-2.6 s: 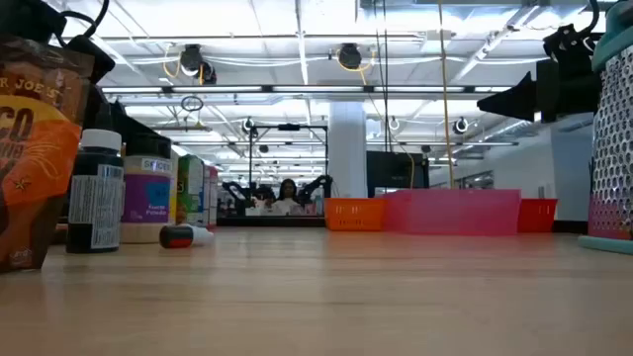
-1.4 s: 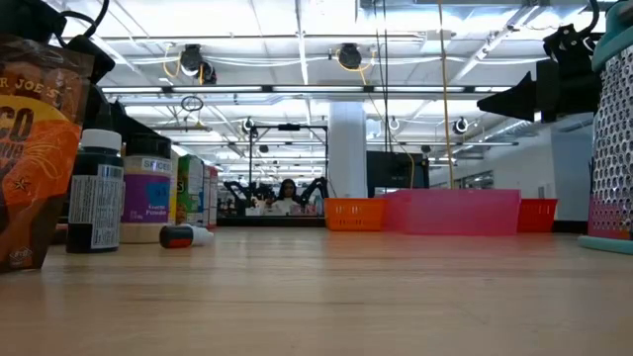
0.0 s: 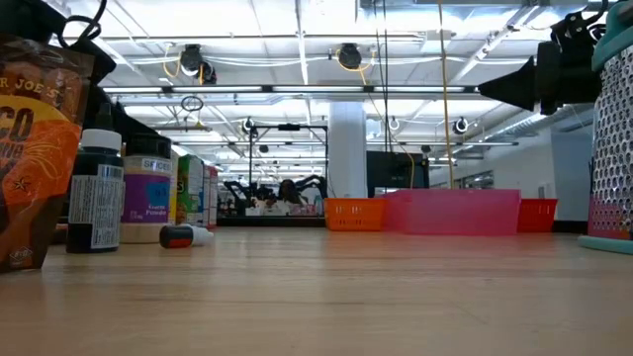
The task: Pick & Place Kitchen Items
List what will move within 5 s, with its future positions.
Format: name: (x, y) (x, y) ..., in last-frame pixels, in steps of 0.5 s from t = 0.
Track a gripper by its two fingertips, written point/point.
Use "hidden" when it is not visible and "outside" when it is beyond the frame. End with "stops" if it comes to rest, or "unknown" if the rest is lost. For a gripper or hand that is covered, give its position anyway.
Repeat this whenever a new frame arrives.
robot's left gripper: (162, 140)/(157, 138) (165, 133)/(163, 134) (166, 130)/(162, 137) (169, 102)/(160, 99) (157, 93)/(141, 77) (156, 138)/(143, 126) (161, 138)/(145, 127) (163, 144)/(139, 125) (162, 157)/(140, 141) (171, 170)/(151, 158) (175, 173)/(157, 165)

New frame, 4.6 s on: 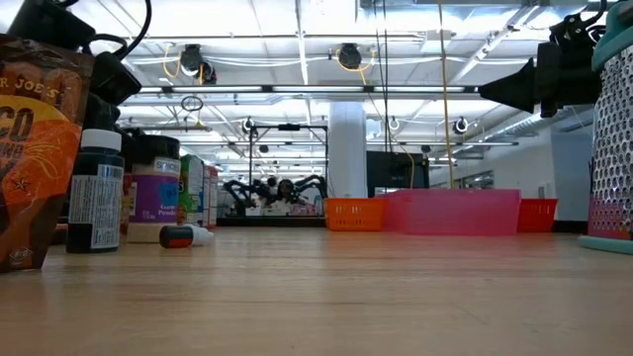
garlic powder jar with purple label: (154, 189) (156, 189) (173, 163) (221, 111) (295, 74) (363, 70) (377, 69) (377, 70) (377, 74) (382, 82) (403, 97)
robot's left gripper: (174, 169)/(154, 158) (174, 172)/(159, 166) (187, 138)/(173, 128) (223, 102)/(219, 92) (301, 62)/(300, 53) (371, 61)/(374, 52) (381, 58)/(384, 49) (379, 58)/(383, 49) (377, 64)/(381, 55) (374, 68)/(379, 60) (343, 95)/(351, 90)
robot's right gripper: (478, 110)/(480, 112) (478, 110)/(480, 112) (478, 110)/(480, 112) (478, 107)/(479, 110) (463, 80)/(464, 84) (420, 72)/(421, 76) (400, 79)/(400, 86) (383, 76)/(384, 85) (363, 76)/(365, 82) (365, 82)/(368, 87) (396, 92)/(399, 94)

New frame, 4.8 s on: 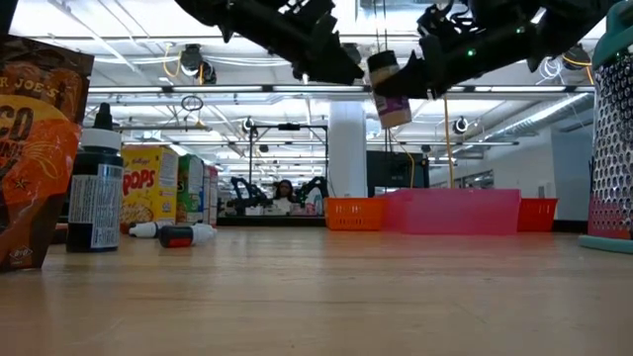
garlic powder jar with purple label: (389, 89) (424, 110) (459, 131) (487, 149) (488, 160) (489, 170) (489, 180) (488, 190) (488, 201) hidden hidden
robot's left gripper: (353, 81)/(362, 77) (337, 103)/(345, 99) (337, 104)/(345, 100) (337, 104)/(345, 100) (337, 104)/(346, 100) (336, 105)/(345, 101) (337, 105)/(345, 101) (336, 106)/(344, 103) (336, 106)/(344, 103) (332, 108)/(341, 105) (293, 86)/(299, 80)
robot's right gripper: (378, 91)/(381, 94) (427, 115)/(433, 116) (460, 147)/(469, 146) (472, 150)/(482, 151) (471, 157)/(483, 157) (474, 169)/(488, 168) (473, 177)/(491, 176) (467, 176)/(490, 175) (469, 170)/(491, 168) (455, 145)/(474, 143) (429, 116)/(444, 117)

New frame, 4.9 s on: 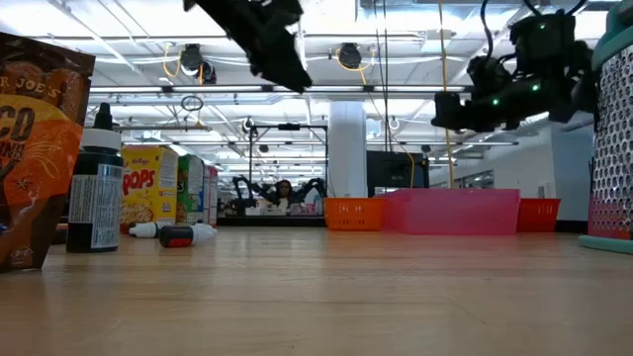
yellow Corn Pops cereal box: (146, 189) (146, 189) (146, 189) (146, 189) (148, 189) (149, 190) (171, 155) (245, 108) (289, 105) (333, 101) (350, 101)
robot's left gripper: (304, 91)/(311, 86) (239, 88)/(240, 76) (170, 119)/(169, 120) (155, 134)/(147, 144) (156, 153)/(151, 161) (152, 160)/(152, 161) (174, 119)/(174, 119) (240, 73)/(240, 73) (307, 76)/(307, 76) (336, 67)/(336, 67) (338, 65)/(338, 65)
robot's right gripper: (431, 121)/(446, 122) (419, 97)/(431, 102) (418, 94)/(430, 100) (418, 93)/(430, 99) (418, 93)/(430, 99) (418, 92)/(430, 98) (418, 90)/(430, 96) (413, 84)/(422, 92) (392, 70)/(399, 79) (371, 84)/(375, 93) (367, 78)/(370, 89)

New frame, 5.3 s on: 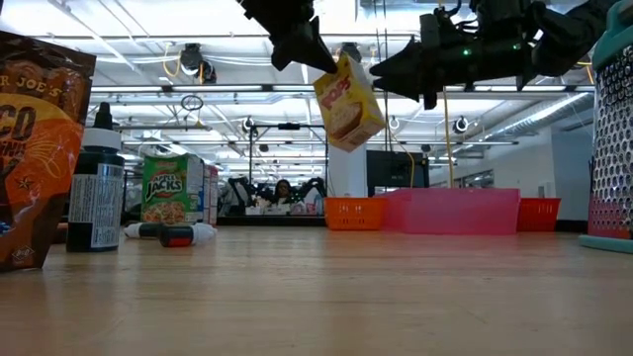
yellow Corn Pops cereal box: (349, 103) (349, 103) (348, 103) (354, 111) (378, 140) (386, 159) (393, 176) (393, 184) (394, 192) (399, 194) (408, 193)
robot's left gripper: (336, 69)/(336, 69) (337, 68)/(337, 68) (339, 67)/(339, 67) (330, 72)/(330, 72) (305, 92)/(306, 94) (308, 98)/(309, 100) stops
robot's right gripper: (370, 72)/(373, 83) (363, 72)/(364, 85) (360, 77)/(360, 78) (365, 86)/(365, 86) (386, 114)/(386, 114) (391, 129)/(391, 129) (389, 153)/(389, 153) (389, 164)/(389, 164) (390, 164)/(392, 164) (388, 167)/(394, 166) (397, 154)/(403, 153)

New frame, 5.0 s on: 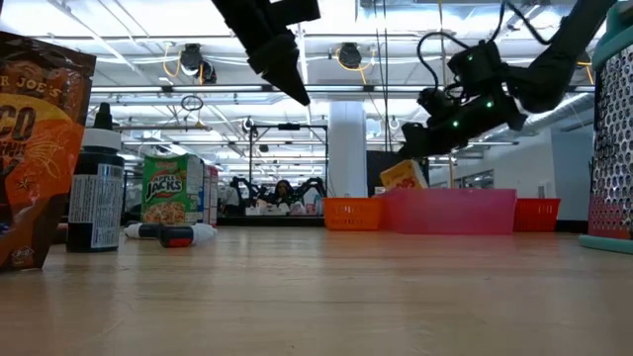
yellow Corn Pops cereal box: (408, 193) (416, 195) (423, 196) stops
green Apple Jacks cereal box: (172, 194) (172, 194) (172, 194) (172, 194) (172, 194) (172, 194) (172, 194) (171, 194) (200, 175) (248, 143) (296, 111)
robot's left gripper: (308, 102)/(309, 103) (285, 101)/(286, 103) (207, 93)/(207, 95) (167, 137)/(158, 150) (168, 149)/(162, 165) (174, 155)/(171, 167) (176, 165)/(174, 174) (175, 168)/(175, 168) (175, 147)/(175, 147) (230, 106)/(230, 106) (289, 79)/(289, 79)
robot's right gripper: (397, 154)/(403, 153) (408, 134)/(414, 133) (412, 127)/(417, 127) (409, 118)/(414, 119) (408, 116)/(413, 117) (408, 116)/(413, 117) (408, 116)/(413, 117) (408, 116)/(413, 117) (408, 116)/(413, 117) (400, 97)/(402, 101) (390, 85)/(391, 91)

